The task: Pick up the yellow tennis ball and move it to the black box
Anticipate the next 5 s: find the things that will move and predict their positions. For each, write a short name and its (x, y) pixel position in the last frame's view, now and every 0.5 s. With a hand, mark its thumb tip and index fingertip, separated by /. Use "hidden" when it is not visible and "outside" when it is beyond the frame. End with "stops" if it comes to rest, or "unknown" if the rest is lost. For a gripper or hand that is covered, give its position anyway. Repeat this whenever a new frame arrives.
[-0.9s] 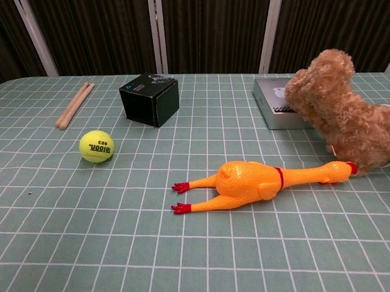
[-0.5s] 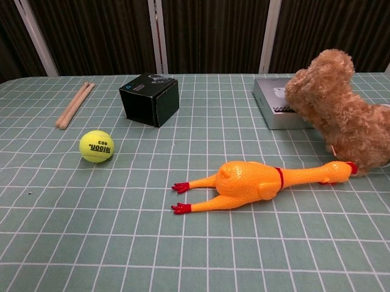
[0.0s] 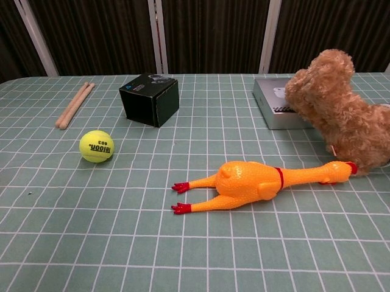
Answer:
yellow tennis ball: (97, 147) (97, 147) (97, 145) (98, 139) (108, 133) (113, 128) (120, 122) (123, 116) (127, 111) (137, 107) hidden
silver and black robot hand: outside (51, 168)/(50, 165) (73, 180)/(82, 165) (85, 178)/(97, 161) (93, 172)/(106, 155) (94, 166)/(107, 151) (98, 159)/(110, 145) (113, 144)/(124, 130) (118, 137)/(129, 125) (123, 138)/(133, 123) (124, 137)/(137, 115)

